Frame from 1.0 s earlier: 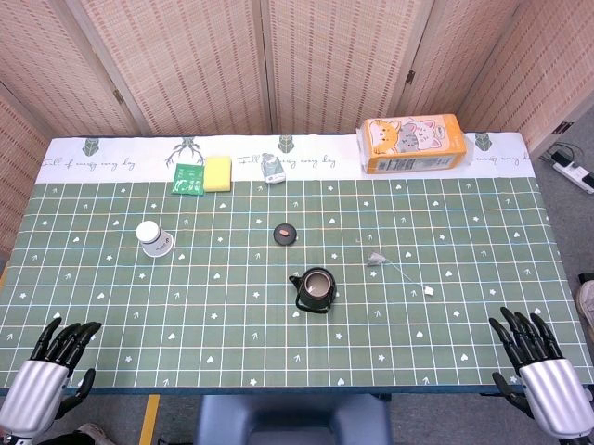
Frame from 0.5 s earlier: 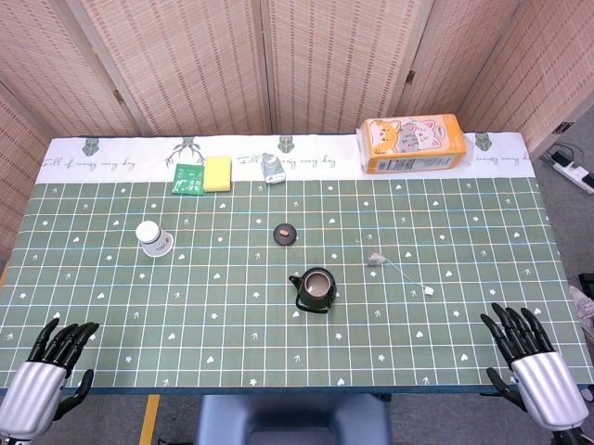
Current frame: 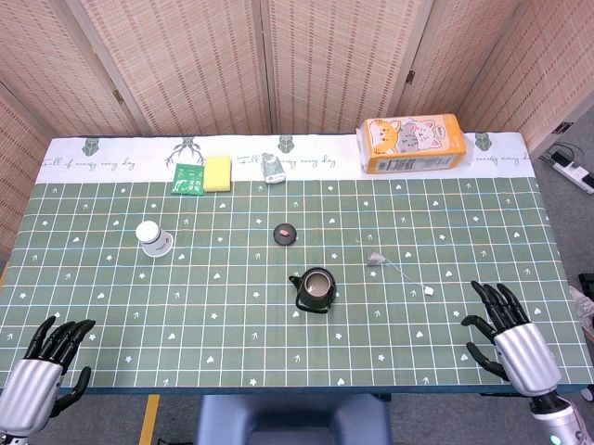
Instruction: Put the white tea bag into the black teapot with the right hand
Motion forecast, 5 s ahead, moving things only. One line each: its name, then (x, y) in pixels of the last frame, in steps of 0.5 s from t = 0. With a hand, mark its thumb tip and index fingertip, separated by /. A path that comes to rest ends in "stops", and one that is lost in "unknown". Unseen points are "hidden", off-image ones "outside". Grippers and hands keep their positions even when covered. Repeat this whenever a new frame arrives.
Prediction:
left robot hand: (88, 368)/(95, 322) (84, 363)/(89, 318) (81, 363)/(87, 317) (78, 360)/(83, 315) (75, 360)/(80, 313) (74, 360)/(78, 313) (73, 360)/(77, 313) (73, 360)/(76, 313) (71, 360)/(74, 313) (70, 360)/(73, 313) (65, 359)/(67, 312)
right robot hand: (469, 344)/(462, 324) (455, 329)/(452, 312) (448, 314)/(446, 301) (437, 302)/(435, 290) (432, 300)/(432, 290) (429, 296)/(429, 287) (426, 294)/(426, 286) (427, 291)/(427, 286) (424, 285)/(425, 281) (414, 271)/(415, 267) (391, 253)/(392, 249)

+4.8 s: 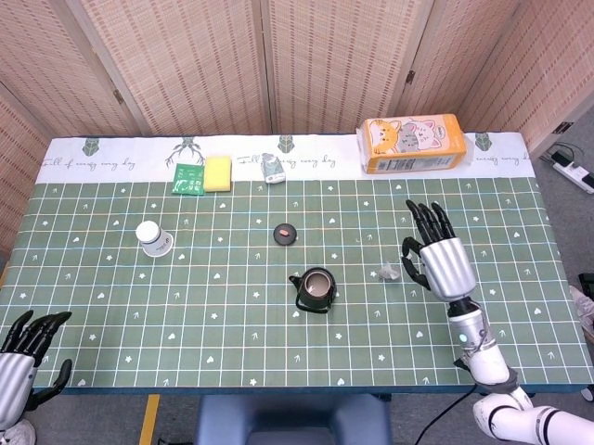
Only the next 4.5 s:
white tea bag: (388, 272) (340, 248) (325, 266) (319, 275) (316, 273) (313, 278) (315, 284) stops
left robot hand: (69, 360)/(71, 313) (58, 358)/(59, 311) (52, 357)/(51, 309) (46, 355)/(44, 308) (44, 355)/(42, 307) (44, 355)/(42, 307) (45, 356)/(43, 308) (48, 356)/(47, 308) (52, 355)/(52, 308) (55, 354)/(56, 308)
right robot hand: (404, 259)/(405, 255) (371, 244)/(372, 240) (339, 246)/(340, 243) (322, 249)/(322, 245) (317, 253)/(318, 249) (314, 262)/(315, 257) (333, 289)/(332, 284) (354, 303)/(342, 283) (373, 310)/(351, 275) (387, 313)/(365, 272)

